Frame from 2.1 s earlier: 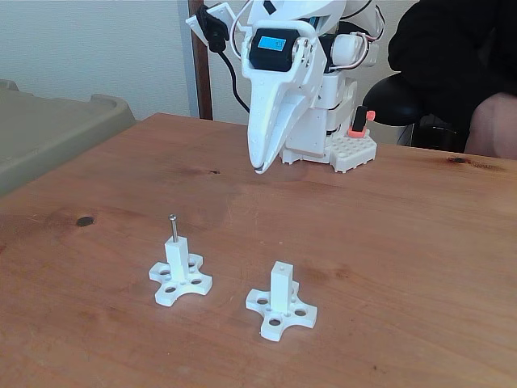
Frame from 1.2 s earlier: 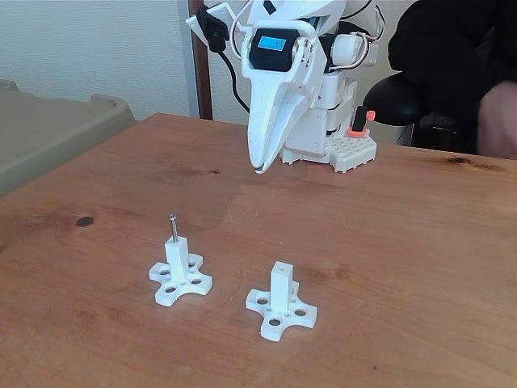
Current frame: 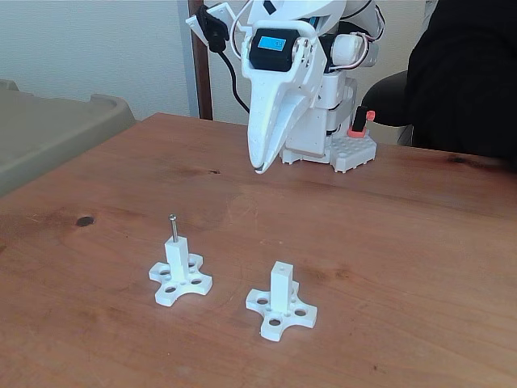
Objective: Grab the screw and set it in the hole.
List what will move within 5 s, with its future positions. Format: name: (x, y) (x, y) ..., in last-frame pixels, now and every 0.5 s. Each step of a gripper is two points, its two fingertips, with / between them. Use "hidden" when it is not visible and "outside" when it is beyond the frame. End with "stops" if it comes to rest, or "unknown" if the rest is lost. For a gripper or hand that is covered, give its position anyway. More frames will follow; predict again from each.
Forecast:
gripper: (260, 169)/(260, 169) (260, 169)/(260, 169) (260, 169)/(260, 169) (260, 169)/(260, 169) (260, 169)/(260, 169) (260, 170)/(260, 170) (258, 159)/(258, 159) (255, 111)/(255, 111) (242, 118)/(242, 118) (214, 146)/(209, 147) (197, 163)/(189, 165)

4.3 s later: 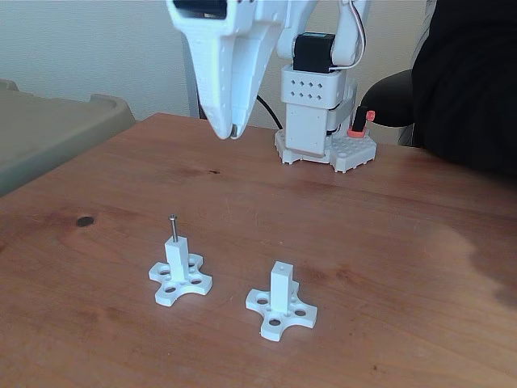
gripper: (228, 139)/(224, 140) (196, 152)/(188, 154) (189, 169)/(180, 172) (184, 190)/(173, 195) (181, 198)/(163, 205) (176, 207)/(154, 217) (178, 212)/(156, 222) (176, 216)/(154, 227) (181, 222)/(159, 234) (179, 225)/(158, 236) (180, 228)/(163, 238)

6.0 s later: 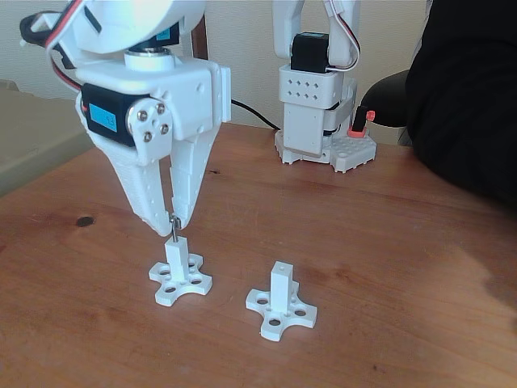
silver screw: (174, 229) (174, 229) (174, 229) (174, 229) (174, 229) (170, 224) (192, 207) (232, 211) (262, 222) (273, 233) (281, 242)
gripper: (174, 232)/(167, 236) (171, 233)/(164, 237) (172, 234)/(166, 237) (175, 235)/(168, 238) (175, 234)/(173, 235) (171, 229)/(169, 230) (189, 208)/(187, 209) (238, 205)/(236, 206) (267, 222)/(266, 223) (281, 239)/(280, 241) (286, 240)/(285, 242)

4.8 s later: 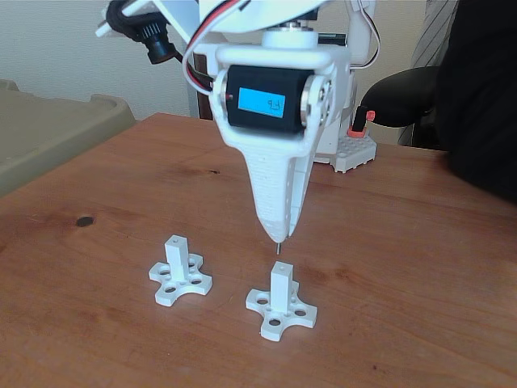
silver screw: (279, 240) (283, 245) (285, 249) (284, 249) (284, 250) (280, 255) stops
gripper: (282, 239)/(281, 241) (288, 245)/(287, 246) (289, 246)/(288, 248) (288, 250)/(287, 251) (288, 250)/(287, 251) (283, 257)/(282, 258) (283, 257)/(282, 258) (283, 257)/(282, 258) (286, 258)/(285, 259) stops

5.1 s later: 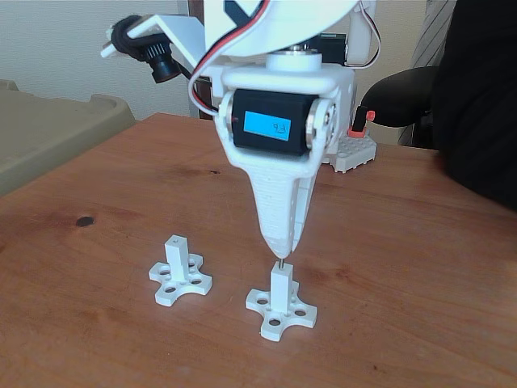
gripper: (286, 256)/(285, 257) (287, 258)/(286, 259) (287, 259)/(286, 260) (291, 256)/(290, 258) (292, 256)/(291, 258) (293, 255)/(292, 256) (291, 263)/(290, 265) (285, 269)/(276, 283) (286, 261)/(272, 291) (261, 249)/(238, 285) (228, 187)/(205, 199)

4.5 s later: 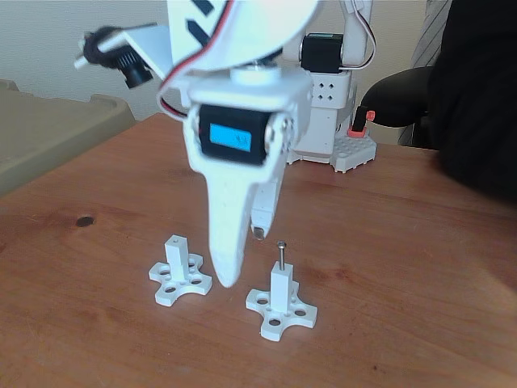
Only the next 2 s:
gripper: (261, 249)/(238, 285) (228, 187)/(205, 199) (253, 129)/(253, 129) (272, 160)/(272, 160) (264, 176)/(264, 176)

